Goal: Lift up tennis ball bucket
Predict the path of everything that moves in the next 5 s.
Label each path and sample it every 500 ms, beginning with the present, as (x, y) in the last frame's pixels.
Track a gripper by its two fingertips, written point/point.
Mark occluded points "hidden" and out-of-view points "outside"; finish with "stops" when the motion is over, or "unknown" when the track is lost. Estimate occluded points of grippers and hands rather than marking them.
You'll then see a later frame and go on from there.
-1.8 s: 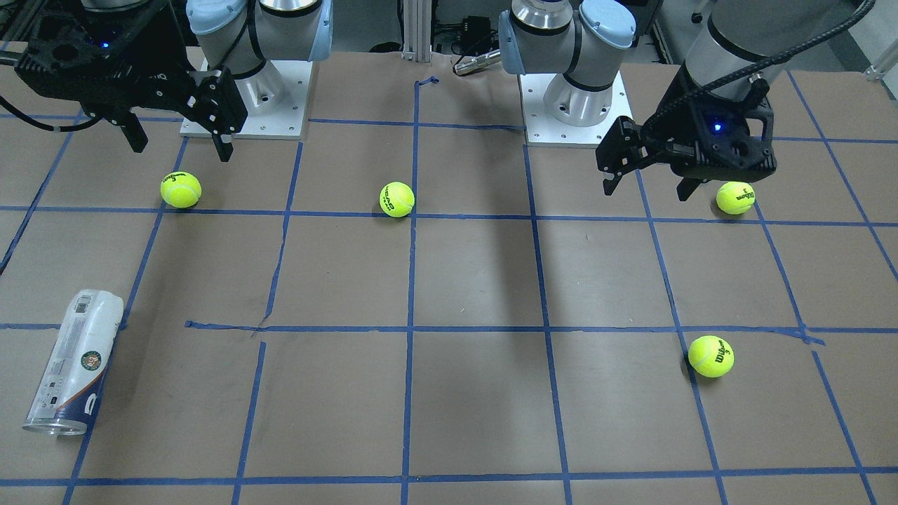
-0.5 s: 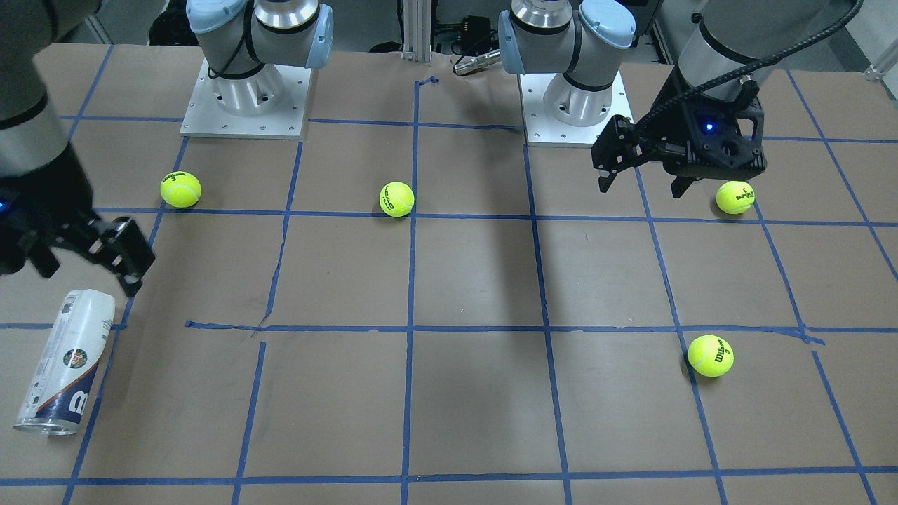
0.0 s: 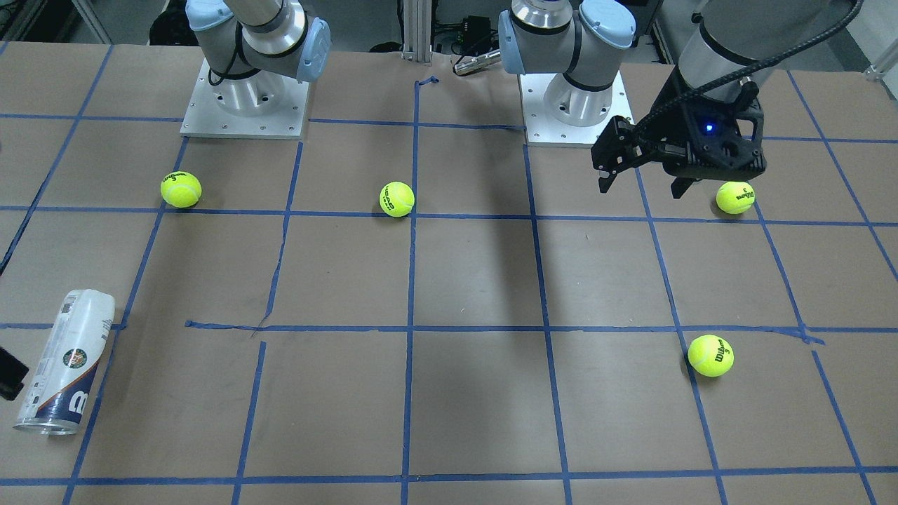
clear tennis ball can with white label: (66, 362) (67, 362) (69, 362) (70, 360) (71, 358) (73, 358) (73, 357) (74, 355) (111, 329) (200, 315) (319, 328)
robot's left gripper: (670, 194)/(604, 189) (671, 194)/(604, 189) (681, 194)/(613, 190) (687, 193)/(619, 190) (687, 193)/(619, 189) (687, 193)/(619, 189) (688, 193)/(620, 189) (688, 192)/(620, 188) (689, 191)/(621, 188) (699, 191)/(630, 187) (728, 188)/(658, 184)
robot's right gripper: (4, 411)/outside (48, 456)/outside (65, 448)/(4, 445) (77, 437)/(18, 435) (64, 440)/(3, 437) (81, 425)/(22, 422) (79, 418)/(20, 416) (78, 419)/(28, 417) (100, 392)/(43, 397) (245, 343)/(189, 371) (390, 325)/(360, 366)

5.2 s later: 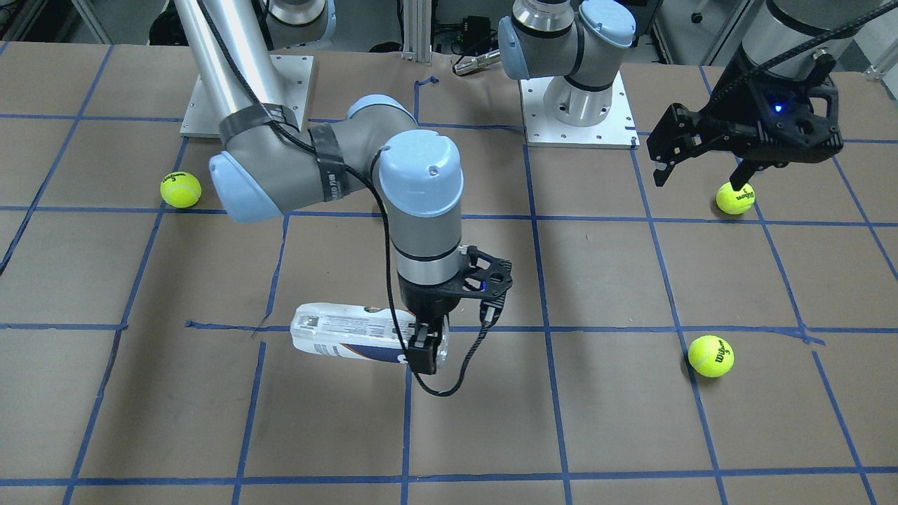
clear tennis ball can with white label: (368, 334) (402, 335) (428, 338) (436, 344) (436, 344) (436, 344) (436, 344) (436, 344) (436, 344) (429, 345) (422, 346)
robot's left gripper: (730, 187)/(659, 183) (731, 186)/(661, 183) (732, 186)/(661, 183) (730, 187)/(660, 183) (723, 196)/(656, 193) (734, 224)/(674, 227) (679, 279)/(629, 278) (598, 316)/(556, 312) (538, 324)/(497, 320) (509, 328)/(469, 325) (494, 333)/(456, 329)
robot's right gripper: (434, 324)/(419, 366) (474, 321)/(473, 360) (488, 312)/(491, 350) (483, 312)/(487, 358) (425, 324)/(412, 377) (318, 271)/(265, 319) (274, 197)/(198, 226) (222, 189)/(139, 198) (210, 190)/(130, 188) (207, 170)/(129, 164) (207, 166)/(129, 159)

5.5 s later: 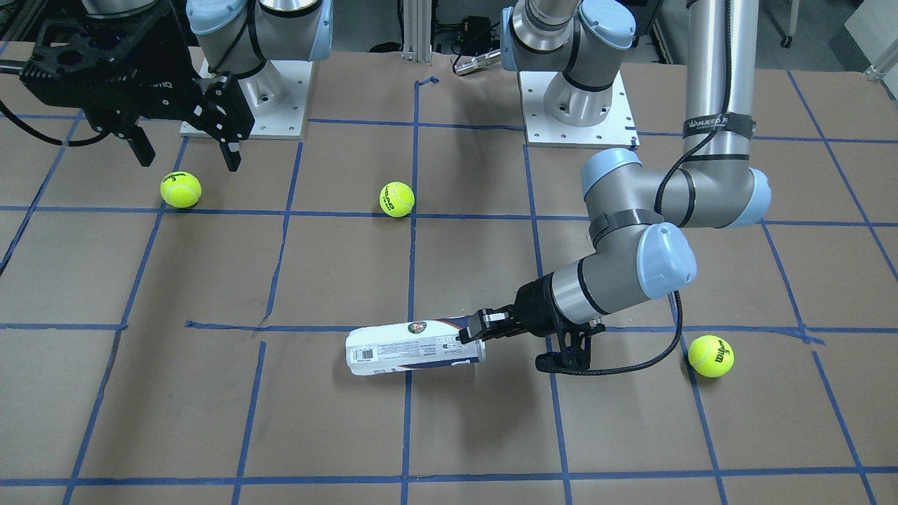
clear tennis ball can with white label: (415, 346) (414, 352) (413, 357) (413, 361) (413, 361) (413, 361) (413, 361) (414, 361) (457, 375) (506, 391) (527, 397)
robot's left gripper: (472, 340)/(460, 341) (507, 362)/(507, 362) (519, 363)/(508, 367) (519, 364)/(477, 374) (499, 389)/(457, 388) (473, 380)/(429, 374) (451, 366)/(422, 365) (447, 371)/(440, 373) (496, 376)/(493, 378) (541, 397)/(537, 398) (504, 398)/(500, 398)
robot's right gripper: (231, 167)/(152, 163) (238, 177)/(158, 174) (239, 179)/(160, 176) (240, 180)/(162, 176) stops

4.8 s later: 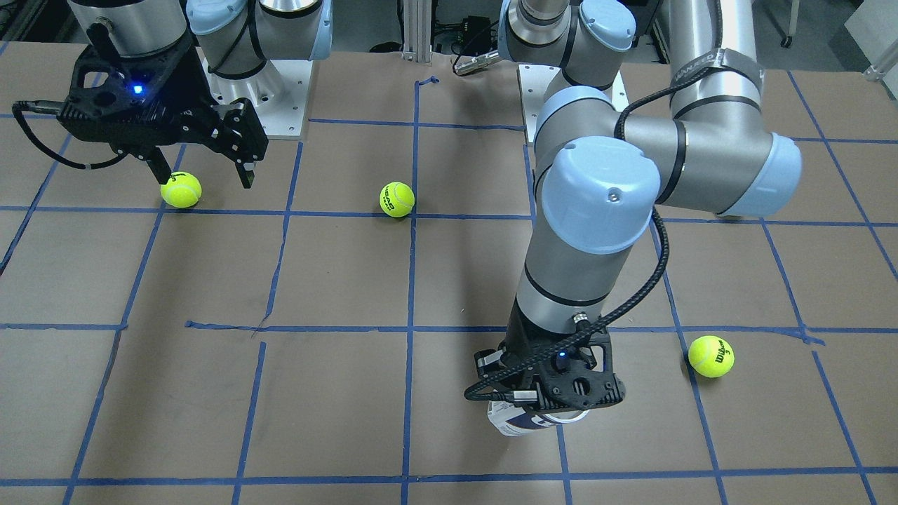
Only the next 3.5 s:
clear tennis ball can with white label: (535, 401) (516, 391) (498, 381) stops
robot's left gripper: (519, 401)/(515, 401) (492, 393)/(488, 393) (488, 386)/(472, 387) (515, 365)/(449, 368) (588, 293)/(511, 298) (698, 254)/(625, 263) (687, 223)/(619, 231) (672, 209)/(605, 214)

